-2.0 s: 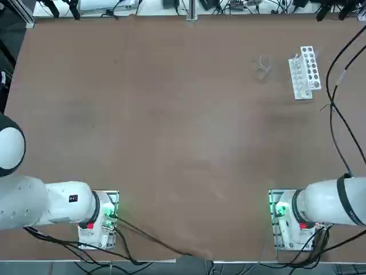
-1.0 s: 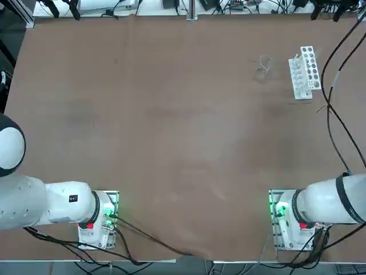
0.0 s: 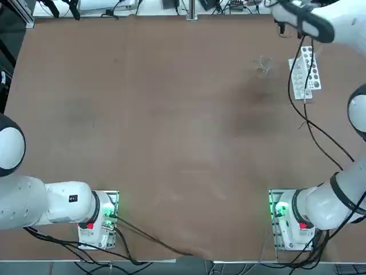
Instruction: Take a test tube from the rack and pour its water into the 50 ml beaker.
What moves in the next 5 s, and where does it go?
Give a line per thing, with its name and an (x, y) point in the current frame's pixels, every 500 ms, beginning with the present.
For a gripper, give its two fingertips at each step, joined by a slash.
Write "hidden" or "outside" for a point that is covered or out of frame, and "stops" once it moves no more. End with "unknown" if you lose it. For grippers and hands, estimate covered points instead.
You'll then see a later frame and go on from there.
right gripper: (282, 33)/(300, 38) (288, 38)/(302, 48) (301, 39)/(309, 54) (310, 42)/(315, 59) (314, 45)/(316, 62) (315, 44)/(317, 61) (316, 44)/(317, 61) (316, 45)/(317, 61) (316, 45)/(317, 61) (316, 48)/(317, 58) (316, 50)/(317, 56)

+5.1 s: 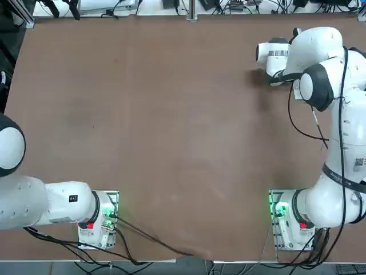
clear test tube: hidden hidden hidden hidden hidden hidden (271, 41) (260, 50) (250, 59) (250, 61) (252, 65)
right gripper: (316, 51)/(317, 55) (316, 50)/(317, 54) (317, 46)/(318, 50) (319, 34)/(320, 38) (317, 23)/(318, 27) (301, 24)/(303, 28) (282, 33)/(284, 37) (268, 45)/(270, 49) (259, 55)/(260, 59) (258, 58)/(259, 62) (258, 63)/(260, 67)

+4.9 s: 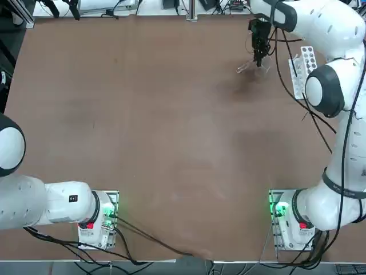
clear test tube: (251, 65) (253, 66) (255, 68) (256, 68) (257, 68) (257, 67) (258, 66) (259, 64) (260, 62) (264, 57) (286, 43)
right gripper: (258, 62)/(259, 66) (258, 64)/(261, 68) (259, 65)/(263, 70) (259, 65)/(263, 70) (259, 65)/(264, 70) (259, 64)/(264, 70) (259, 63)/(264, 68) (260, 61)/(265, 67) (265, 59)/(269, 65) (271, 52)/(273, 56) (296, 36)/(298, 40)

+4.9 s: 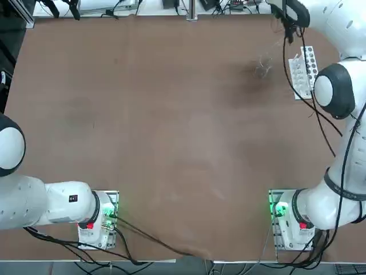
clear test tube: (280, 45) (292, 41) hidden hidden hidden hidden hidden hidden hidden hidden hidden
right gripper: (289, 40)/(290, 44) (307, 32)/(309, 36) (315, 32)/(318, 35) (322, 32)/(324, 36) (322, 37)/(324, 40) (321, 38)/(323, 42) (320, 39)/(323, 42) (320, 40)/(323, 43) (319, 41)/(322, 44) (319, 43)/(321, 46) (317, 45)/(319, 48)

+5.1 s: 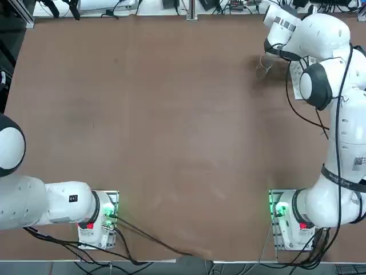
right gripper: (317, 45)/(319, 49) (316, 48)/(319, 51) (316, 48)/(319, 51) (315, 49)/(317, 53) (315, 50)/(317, 53) (315, 50)/(317, 54) (315, 51)/(317, 54) (315, 52)/(317, 55) (313, 49)/(318, 58) (312, 47)/(319, 60) (311, 42)/(320, 56)

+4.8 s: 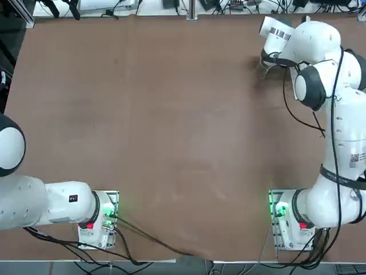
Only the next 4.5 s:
right gripper: (311, 46)/(319, 61) (310, 37)/(321, 50) (310, 28)/(323, 39) (309, 19)/(325, 29) (307, 15)/(326, 21) (306, 10)/(327, 13) (311, 17)/(332, 16) (316, 23)/(338, 19) stops

